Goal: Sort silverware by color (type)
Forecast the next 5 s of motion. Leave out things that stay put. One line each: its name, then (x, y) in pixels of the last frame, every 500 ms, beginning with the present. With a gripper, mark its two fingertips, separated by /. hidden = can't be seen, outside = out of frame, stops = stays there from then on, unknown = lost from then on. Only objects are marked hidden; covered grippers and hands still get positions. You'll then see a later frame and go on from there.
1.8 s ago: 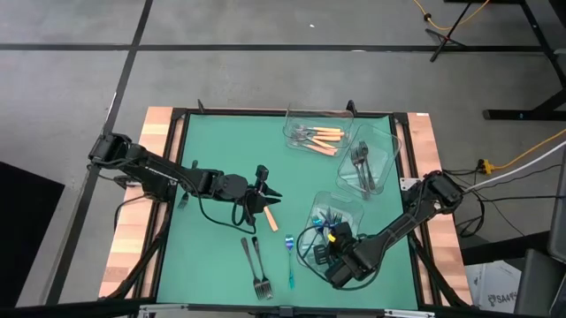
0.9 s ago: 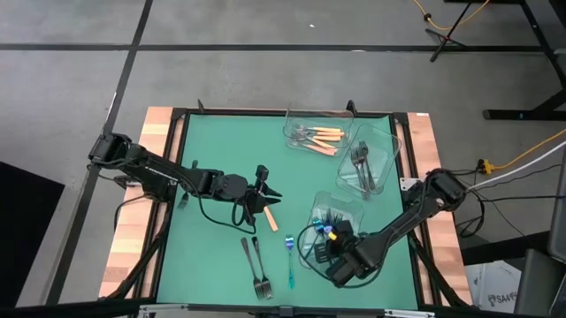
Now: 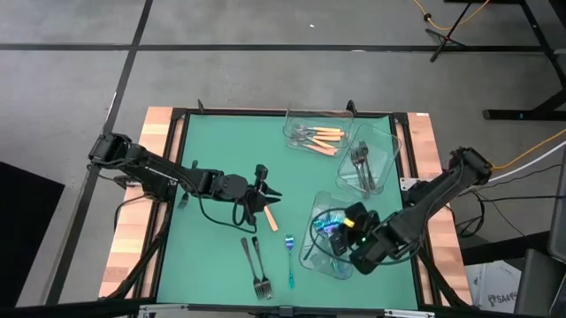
dark metal fork: (187, 186) (187, 186) (187, 186) (187, 186) (187, 186) (187, 186) (187, 186) (187, 186) (188, 186) (192, 185) (198, 183)
robot's left gripper: (282, 196)/(281, 200) (283, 186)/(283, 193) (277, 166)/(279, 175) (238, 154)/(244, 161) (198, 169)/(205, 173) (193, 170)/(200, 174) (192, 180)/(199, 183) (190, 178)/(197, 180) (188, 183)/(195, 184) (194, 184)/(195, 184) (202, 178)/(203, 178)
robot's right gripper: (333, 230)/(338, 227) (334, 195)/(338, 191) (325, 169)/(329, 164) (326, 159)/(330, 154) stops

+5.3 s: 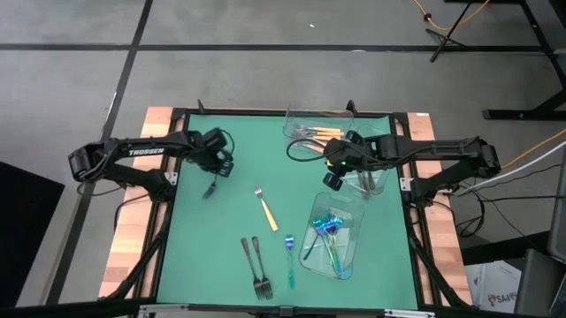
dark metal fork: (217, 175) (249, 170) (258, 174) (267, 176) (276, 178) (283, 180) (282, 182) (280, 185) (280, 185) (278, 183) (276, 180)
robot's left gripper: (220, 171)/(220, 172) (253, 167)/(253, 167) (267, 169)/(268, 169) (272, 175)/(272, 176) (287, 183)/(287, 184) (289, 183)/(289, 184) (287, 186)/(286, 187) (285, 192)/(285, 192) (285, 188)/(285, 189) stops
robot's right gripper: (326, 162)/(329, 157) (318, 163)/(321, 158) (305, 161)/(307, 156) (298, 165)/(300, 163) (291, 177)/(293, 176) (295, 192)/(298, 190) (293, 197)/(296, 195) (289, 196)/(292, 194) (285, 201)/(288, 200) (288, 201)/(288, 200) (289, 198)/(289, 198)

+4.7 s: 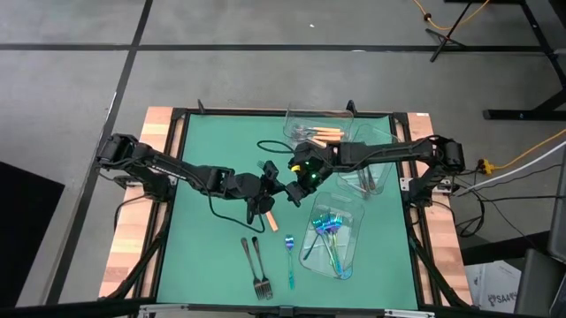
dark metal fork: (278, 183) (276, 176) (290, 160) (327, 144) (341, 152) (354, 160) (363, 164) (364, 163) (362, 166) (361, 168) (361, 171)
robot's left gripper: (285, 187)/(285, 188) (288, 189)/(287, 192) (292, 198)/(291, 201) (292, 194)/(291, 197) (292, 190)/(291, 193) stops
robot's right gripper: (288, 200)/(288, 200) (291, 197)/(291, 197) (300, 181)/(300, 181) (338, 157)/(338, 157) (375, 146)/(375, 146) (375, 163)/(375, 163) (367, 175)/(367, 175) (371, 179)/(371, 179) (371, 182)/(371, 182) (365, 182)/(365, 182) (365, 181)/(365, 181)

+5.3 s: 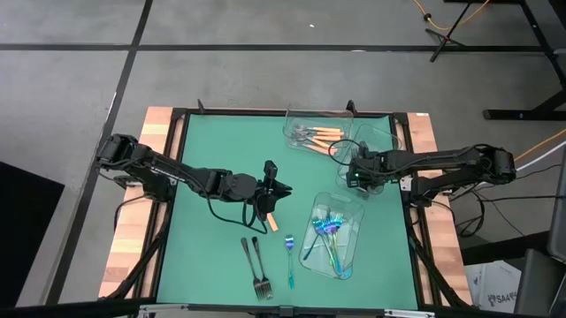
robot's left gripper: (292, 189)/(291, 192) (292, 189)/(291, 192) (286, 193)/(285, 196) (279, 195)/(277, 198) (269, 191)/(268, 194) (269, 194)/(268, 196) (268, 197)/(266, 199) (265, 201)/(263, 203) stops
robot's right gripper: (363, 181)/(367, 180) (362, 181)/(368, 181) (364, 176)/(370, 175) (358, 167)/(363, 165) (350, 165)/(356, 164) (349, 167)/(354, 166) stops

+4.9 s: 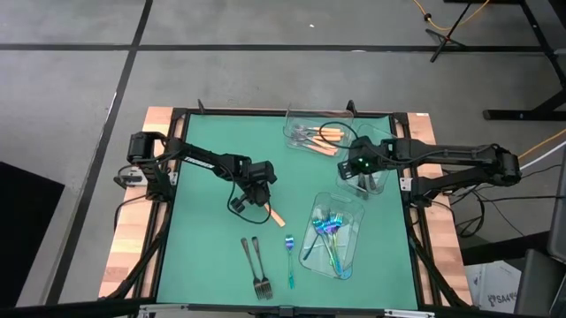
wooden-handled fork: (268, 208) (272, 204) (287, 193) (299, 184) (301, 181) (301, 181) (300, 180) (300, 176) (300, 172) (307, 152) (319, 128)
robot's left gripper: (263, 203)/(262, 204) (267, 200)/(266, 200) (283, 187)/(282, 188) (296, 179)/(295, 180) (295, 175)/(295, 176) (295, 174)/(294, 175) (295, 173)/(294, 175) (297, 173)/(296, 175) (295, 162)/(294, 164) (294, 163)/(294, 165) (297, 178)/(296, 180)
robot's right gripper: (347, 166)/(352, 165) (337, 171)/(341, 168) (324, 165)/(327, 163) (311, 174)/(314, 172) (304, 188)/(306, 186) (305, 189)/(306, 188) (305, 187)/(305, 187) (305, 183)/(305, 183) (305, 178)/(305, 178) (307, 170)/(307, 170) (324, 129)/(325, 128)

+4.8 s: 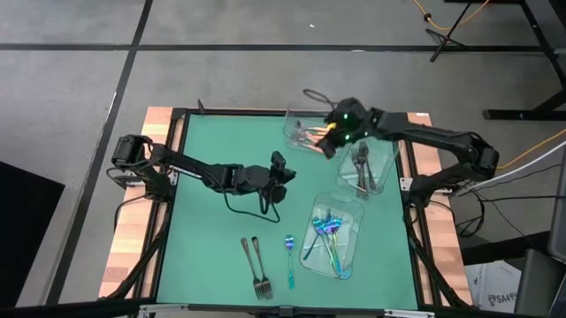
wooden-handled fork: (312, 138) (328, 112) (322, 127) (320, 128) (319, 129) (319, 130) (320, 127) stops
robot's left gripper: (296, 173)/(295, 175) (297, 179)/(296, 181) (296, 179)/(295, 182) (296, 179)/(295, 182) (296, 179)/(295, 182) (296, 179)/(295, 182) (295, 181)/(294, 183) (293, 198)/(292, 201) (281, 217)/(280, 220) (263, 243)/(262, 246) (251, 264)/(249, 267)
robot's right gripper: (315, 147)/(316, 146) (332, 119)/(333, 118) (329, 131)/(329, 130) (329, 135)/(329, 134) (331, 134)/(333, 132) (331, 134)/(333, 131) (324, 123)/(326, 119) (314, 143)/(315, 139) (307, 172)/(307, 167) (305, 189)/(305, 184) (305, 191)/(305, 186)

